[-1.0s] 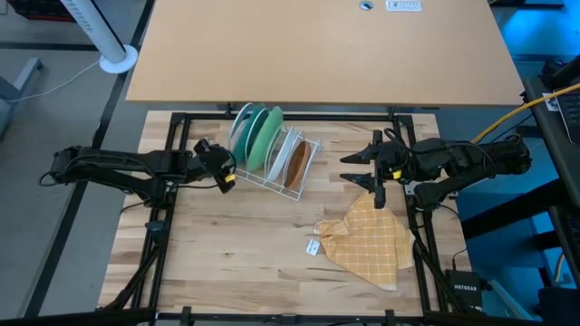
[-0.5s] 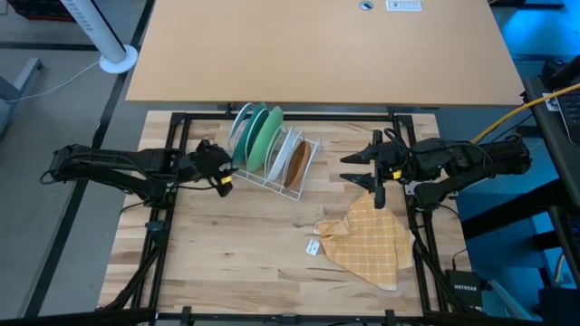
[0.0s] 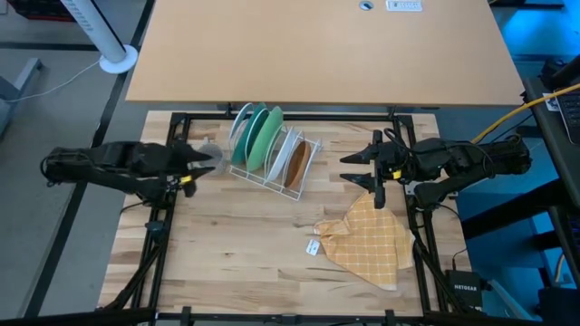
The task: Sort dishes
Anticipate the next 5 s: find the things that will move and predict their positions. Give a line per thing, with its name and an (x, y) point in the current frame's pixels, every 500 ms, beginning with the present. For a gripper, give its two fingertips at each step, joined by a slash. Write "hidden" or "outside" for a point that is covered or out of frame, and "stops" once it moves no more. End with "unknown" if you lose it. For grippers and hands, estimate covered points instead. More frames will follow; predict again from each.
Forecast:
robot's left gripper: (214, 158)/(217, 167) (210, 161)/(212, 170) (218, 173)/(220, 181) (222, 177)/(224, 185) stops

